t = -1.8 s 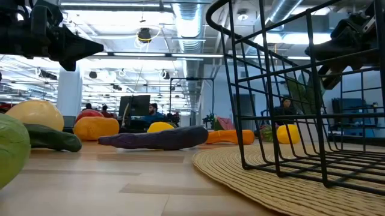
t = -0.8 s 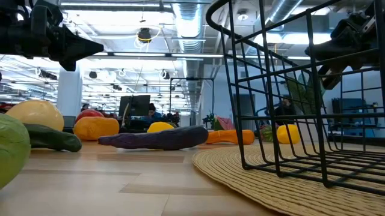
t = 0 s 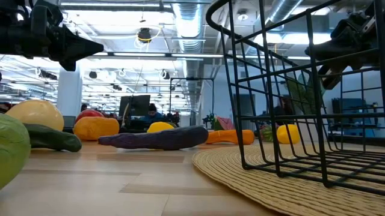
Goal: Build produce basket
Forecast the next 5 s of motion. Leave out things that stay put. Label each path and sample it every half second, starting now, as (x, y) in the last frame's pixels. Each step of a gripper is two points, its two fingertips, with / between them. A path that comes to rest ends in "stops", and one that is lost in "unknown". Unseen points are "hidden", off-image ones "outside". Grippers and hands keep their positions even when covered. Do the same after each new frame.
robot's left gripper: (103, 50)/(103, 50) (103, 50)/(103, 50) (104, 51)/(104, 51) (104, 51)/(104, 51) (102, 31)/(101, 26) (102, 17)/(100, 1) (120, 31)/(120, 21) (152, 56)/(154, 49) (205, 68)/(210, 66) (225, 100)/(230, 101) (227, 99)/(234, 100)
robot's right gripper: (306, 50)/(304, 53) (306, 50)/(304, 53) (305, 51)/(303, 54) (302, 44)/(300, 48) (306, 10)/(304, 15) outside outside outside outside outside outside

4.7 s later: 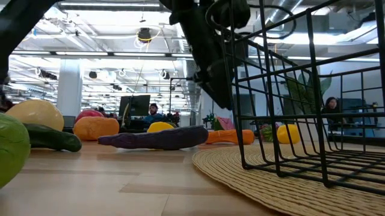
orange carrot: (229, 137) (229, 137) (229, 137) (229, 137) (229, 137) (229, 137) (229, 137) (229, 137) (229, 137) (238, 136) (236, 73)
robot's left gripper: (226, 105)/(232, 106) (225, 91)/(232, 90) (180, 45)/(183, 44) (157, 13)/(161, 9) (113, 21)/(117, 18) (98, 29)/(101, 27) stops
robot's right gripper: outside outside outside outside (276, 53)/(276, 57) (237, 88)/(237, 91) (226, 117)/(224, 117) (225, 128)/(223, 126) (225, 130)/(223, 130) (230, 144)/(228, 143) (231, 124)/(231, 124)

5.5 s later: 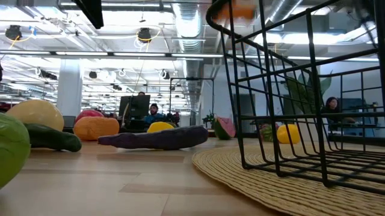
orange carrot: (235, 10) hidden hidden hidden (363, 2) (369, 44) (377, 73) (374, 86) (369, 54) (377, 68) (375, 110)
black wire basket: (313, 96) (313, 96) (313, 96) (313, 96) (313, 96) (313, 96) (313, 96) (303, 77) (289, 97) (286, 103) (286, 103)
round woven placemat: (310, 175) (310, 175) (310, 175) (310, 175) (310, 175) (310, 175) (310, 175) (291, 179) (285, 180) stops
robot's right gripper: (218, 11)/(218, 14) outside outside outside (369, 4)/(371, 9) (375, 65)/(376, 69) outside outside (384, 62)/(384, 66) (378, 57)/(379, 69) (361, 52)/(362, 60)

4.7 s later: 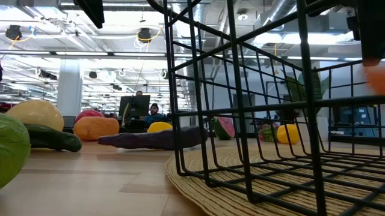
orange carrot: (381, 79) (371, 130) (369, 141) stops
black wire basket: (286, 103) (286, 103) (296, 101) (307, 98) stops
robot's left gripper: (100, 28)/(101, 24) (100, 28)/(101, 24) (100, 28)/(101, 24) (94, 30)/(94, 25) (77, 17)/(70, 4) (124, 48)/(125, 44) (132, 98)/(132, 96) (142, 102)/(149, 97) (141, 114)/(146, 113) (136, 125)/(140, 126) (134, 144)/(139, 147)
robot's right gripper: (367, 57)/(369, 66) (370, 64)/(370, 66) (372, 80)/(372, 80) outside outside outside outside outside outside outside outside

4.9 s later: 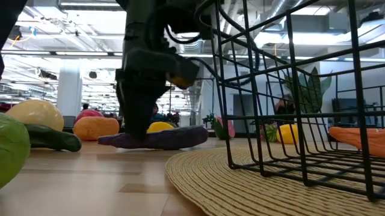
robot's left gripper: (136, 140)/(141, 142) (137, 146)/(138, 147) (146, 77)/(146, 76) outside outside outside outside outside outside outside outside

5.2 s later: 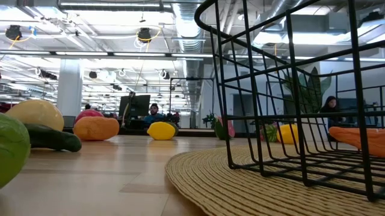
purple eggplant: hidden hidden hidden (361, 11) (366, 53) (368, 83) (366, 91) (364, 99) (363, 111) (364, 128) (364, 141)
robot's right gripper: outside outside outside (349, 11)/(353, 20) (358, 56)/(358, 62) (359, 83)/(358, 87) (356, 84)/(355, 87) (355, 105)/(355, 108) (354, 103)/(352, 109) (339, 78)/(341, 92) outside

